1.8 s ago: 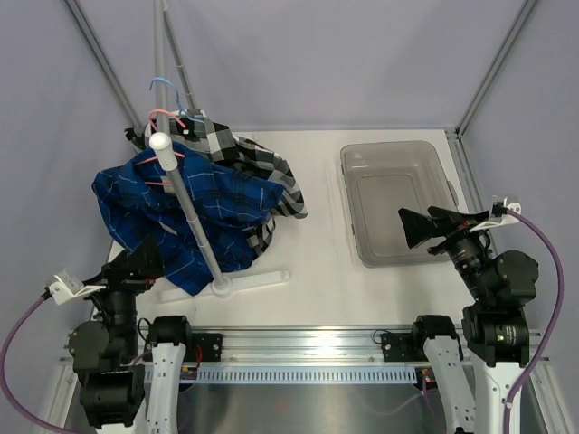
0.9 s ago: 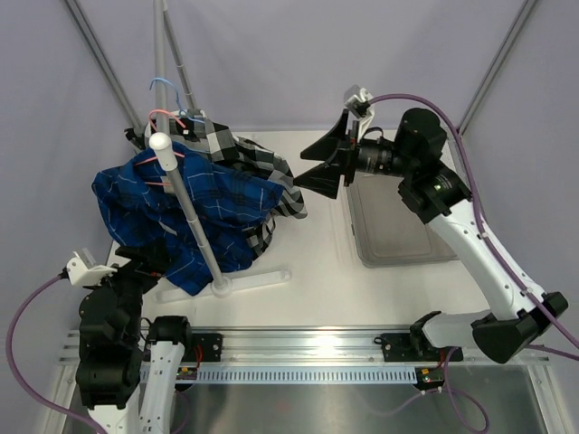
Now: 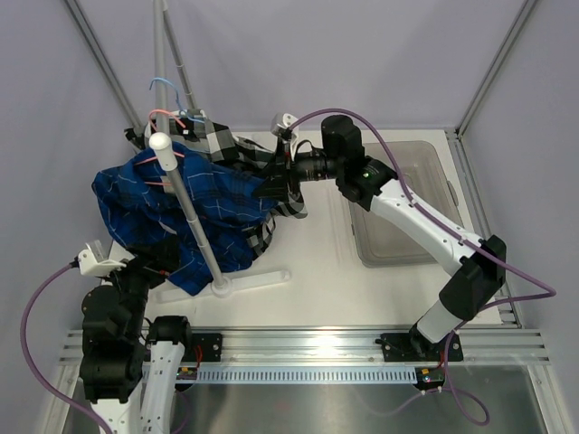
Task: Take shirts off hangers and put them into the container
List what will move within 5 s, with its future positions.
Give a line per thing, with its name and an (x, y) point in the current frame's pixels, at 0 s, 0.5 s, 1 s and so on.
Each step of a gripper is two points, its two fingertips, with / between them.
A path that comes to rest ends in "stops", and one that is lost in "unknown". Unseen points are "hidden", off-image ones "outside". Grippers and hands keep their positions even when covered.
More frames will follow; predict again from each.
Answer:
blue plaid shirt: (183, 213) (176, 213) (145, 208) (142, 215) (152, 219) (165, 222) (178, 231) (190, 243) (208, 237) (218, 224) (230, 215)
pink wire hanger: (172, 161) (158, 159) (127, 152) (115, 165) (132, 172) (157, 178) (173, 191) (186, 206) (209, 196) (231, 175) (252, 157)
black and white checked shirt: (224, 174) (219, 174) (201, 174) (207, 177) (208, 175) (208, 172) (207, 171) (205, 171) (211, 170) (222, 170) (231, 170)
robot's left gripper: (152, 249)/(175, 234) (158, 250)/(180, 235) (158, 249)/(182, 236) (161, 249)/(185, 236) (163, 248)/(184, 239) (168, 252)/(189, 253) (185, 244)/(201, 254) (190, 234)/(201, 248) (193, 216)/(202, 230) (178, 178)/(186, 194) (162, 127)/(169, 143)
robot's right gripper: (252, 194)/(254, 183) (238, 183)/(238, 183) (213, 174)/(213, 174) (205, 174)/(205, 174) (206, 194)/(206, 194) (227, 204)/(227, 204) (256, 221)/(256, 221) (263, 233)/(263, 233) (282, 228)/(282, 228) (305, 212)/(305, 212) (319, 206)/(319, 206)

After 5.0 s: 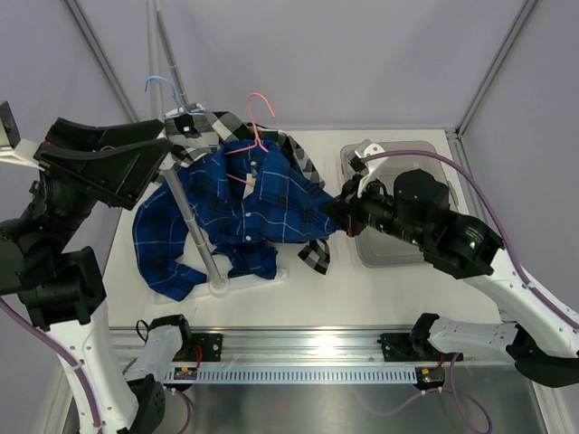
blue plaid shirt: (232, 215) (256, 214) (277, 215) (284, 224) (289, 233) (289, 235) (289, 235) (288, 234) (282, 231) stops
pink wire hanger: (254, 156) (287, 159) (315, 162) (325, 178) (323, 189) (321, 192) (320, 193) (320, 190) (312, 181) stops
black and white checked shirt: (232, 170) (219, 163) (211, 160) (206, 165) (202, 168) stops
robot's left gripper: (159, 118)/(166, 134) (176, 60)/(174, 77) (292, 77)/(308, 83) (313, 120)/(339, 139) (314, 142)/(332, 161) (315, 148)/(332, 159) (324, 158)/(330, 162) (333, 159)/(333, 159) (320, 145)/(320, 145) stops
robot's right gripper: (322, 205)/(322, 205) (355, 209)/(355, 209) (378, 220)/(378, 220) (385, 234)/(385, 234) (390, 249)/(390, 249) (386, 249)/(386, 249) (387, 249)/(387, 249) (385, 252)/(389, 248) (383, 261)/(401, 242) (381, 263)/(388, 256) (384, 263)/(385, 263)

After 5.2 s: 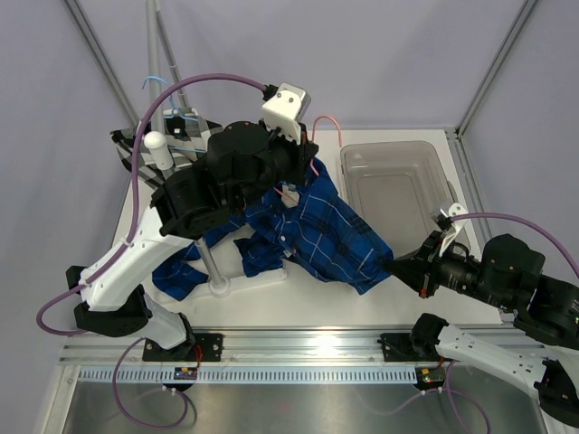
blue plaid shirt: (279, 231) (297, 228) (307, 229) (317, 231) (317, 227) (306, 221) (305, 222) (304, 223) (299, 231) (275, 252) (290, 249)
pink wire hanger: (308, 179) (306, 169) (310, 168) (314, 167) (313, 165) (308, 163) (309, 164) (311, 165) (330, 169) (355, 170) (307, 240)
robot's left gripper: (316, 145)/(316, 145) (305, 132)/(305, 132) (308, 96)/(308, 96) (317, 118)/(317, 118) (294, 111)/(294, 111) (298, 116)/(298, 116) (284, 107)/(284, 107) (296, 115)/(296, 115) (320, 123)/(320, 123) (334, 115)/(334, 115) (299, 188)/(299, 188)
robot's right gripper: (384, 264)/(384, 264) (417, 272)/(417, 272) (446, 298)/(446, 298) (490, 289)/(490, 289) (414, 260)/(414, 260) (331, 232)/(331, 232) (302, 217)/(302, 217) (375, 241)/(375, 241) (326, 241)/(326, 241) (316, 232)/(316, 232) (369, 189)/(369, 189)

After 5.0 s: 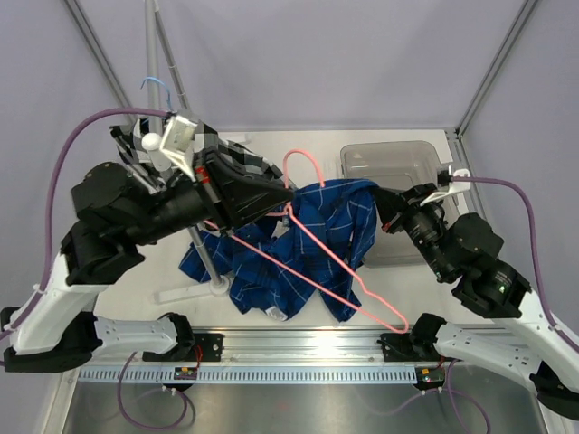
blue plaid shirt: (291, 249) (352, 185) (408, 146) (394, 144) (372, 160) (366, 184) (362, 197) (363, 198) (363, 199) (366, 196) (376, 189)
pink wire hanger: (303, 247) (293, 293) (287, 318) (285, 319) (277, 320) (274, 321) (275, 323) (275, 324) (275, 326) (275, 327) (279, 332)
robot's left gripper: (292, 191)/(292, 191) (293, 246)/(293, 246) (295, 275)/(295, 275) (292, 278)/(292, 278) (281, 276)/(281, 276) (277, 280)/(277, 280) (275, 280)/(275, 280) (277, 280)/(277, 280) (278, 283)/(278, 283) (277, 284)/(277, 284) (280, 287)/(280, 287)
robot's right gripper: (372, 187)/(372, 187) (445, 21)/(445, 21) outside outside (461, 16)/(461, 16) (446, 111)/(446, 111) (354, 172)/(377, 174) (303, 203)/(325, 198) (293, 206)/(316, 200) (325, 209)/(328, 208) (346, 182)/(346, 182)

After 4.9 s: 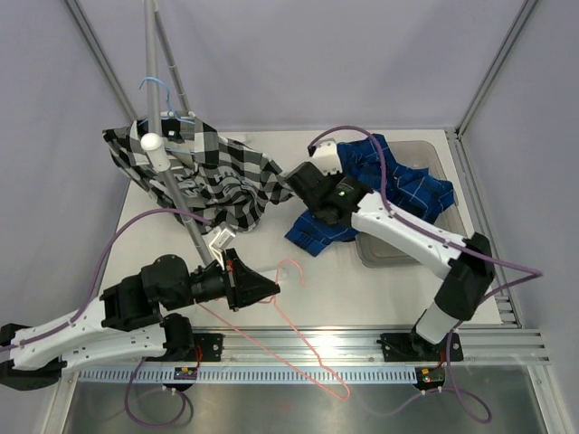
blue plaid shirt: (373, 192) (401, 167) (392, 187) (391, 188) (391, 190) stops
pink wire hanger: (279, 331) (283, 336) (287, 335) (286, 335) (275, 329) (280, 330) (281, 332) (282, 333) (286, 334) (298, 332) (318, 294)
black and white checked shirt: (204, 172) (264, 149) (244, 170) (225, 177) (224, 177) (224, 177) (224, 177) (223, 177) (197, 176) (199, 183) (199, 182)
robot's left gripper: (280, 287)/(280, 287) (287, 293)/(287, 293) (292, 293)/(292, 293) (290, 293)/(290, 293) (276, 287)/(276, 287) (282, 287)/(282, 287) (283, 288)/(283, 288) (285, 289)/(285, 289) (287, 291)/(287, 291) (302, 296)/(302, 296) (328, 248)/(328, 248)
robot's right gripper: (341, 191)/(341, 191) (439, 80)/(439, 80) (400, 142)/(417, 144) (411, 168)/(413, 168) (409, 183)/(413, 184) (377, 196)/(399, 200) (336, 181)/(368, 177) (323, 182)/(324, 182) (243, 155)/(255, 148) (316, 205)/(348, 196) (376, 282)/(392, 263)

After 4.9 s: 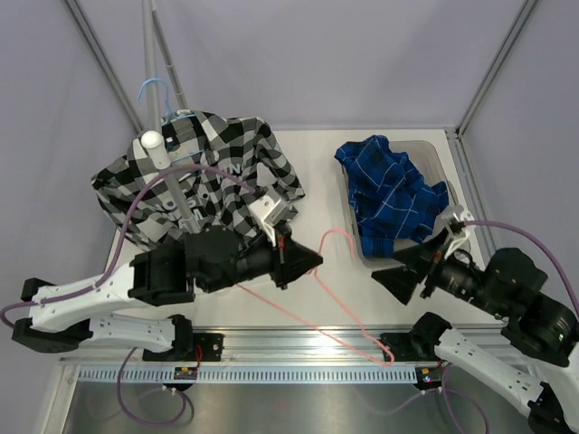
pink wire hanger: (316, 297) (329, 274) (331, 271) (337, 272) (341, 274) (349, 218) (297, 155) (290, 173) (270, 186) (226, 185) (188, 177)
robot's left gripper: (322, 258)/(322, 258) (337, 232)/(337, 232) (338, 229)/(338, 229) (345, 231)/(345, 231) (328, 223)/(351, 246) (290, 241)/(302, 259) (303, 330)/(303, 330) (291, 350)/(291, 350) (298, 350)/(298, 350) stops
robot's right gripper: (372, 271)/(391, 253) (398, 316)/(405, 295) (406, 329)/(409, 310) (395, 331)/(396, 327) (400, 329)/(400, 329) (403, 283)/(403, 283) (356, 208)/(356, 208) (344, 219)/(344, 219) (371, 251)/(371, 251) (304, 221)/(304, 221) (269, 210)/(269, 210)

